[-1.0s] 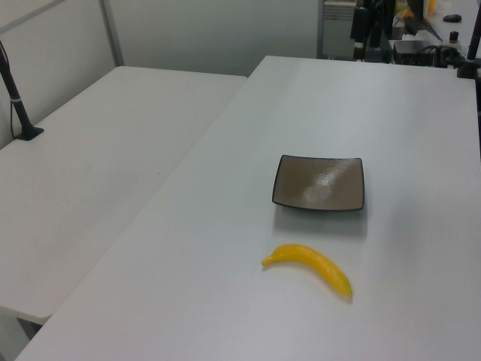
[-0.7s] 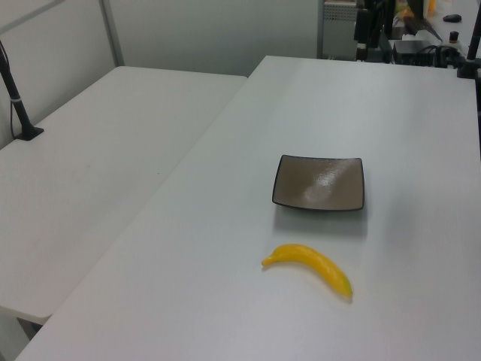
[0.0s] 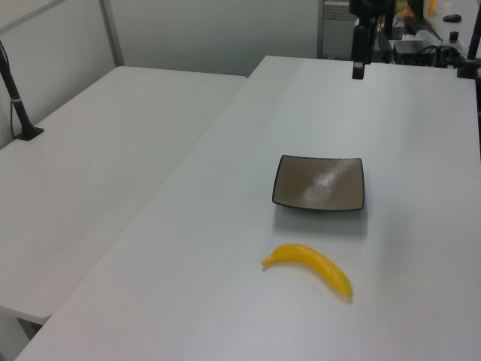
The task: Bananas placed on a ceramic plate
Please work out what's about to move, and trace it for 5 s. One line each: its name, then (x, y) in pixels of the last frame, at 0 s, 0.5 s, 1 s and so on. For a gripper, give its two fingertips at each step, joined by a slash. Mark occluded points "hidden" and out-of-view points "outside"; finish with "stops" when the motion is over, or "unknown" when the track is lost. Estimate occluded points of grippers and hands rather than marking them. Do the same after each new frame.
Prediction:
yellow banana: (312, 262) (312, 262) (312, 262) (312, 262) (312, 262) (312, 262) (312, 262) (315, 263) (317, 262) (310, 239) (324, 178)
gripper: (365, 65)/(358, 79) (358, 94)/(348, 111) (341, 158)/(328, 183) (320, 205)/(305, 231) (316, 224)/(301, 252) (319, 238)/(305, 267) (322, 243)/(309, 270) (320, 248)/(310, 268) (318, 254)/(313, 264) (309, 236)/(303, 246) (318, 169)/(312, 177)

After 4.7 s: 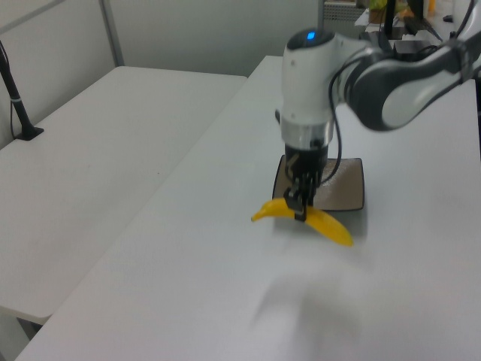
yellow banana: (305, 217) (339, 145) (363, 90) (365, 89) (360, 118) (339, 153) (333, 164) (327, 171) (325, 178) stops
gripper: (307, 211)/(301, 219) (335, 130)/(330, 136) (360, 83)/(358, 89) (361, 81)/(359, 86) (359, 119)/(357, 124) (338, 152)/(335, 156) (332, 165)/(328, 168) (329, 170)/(325, 173) (331, 167)/(323, 173) (332, 141)/(318, 148) (382, 58)/(368, 65)

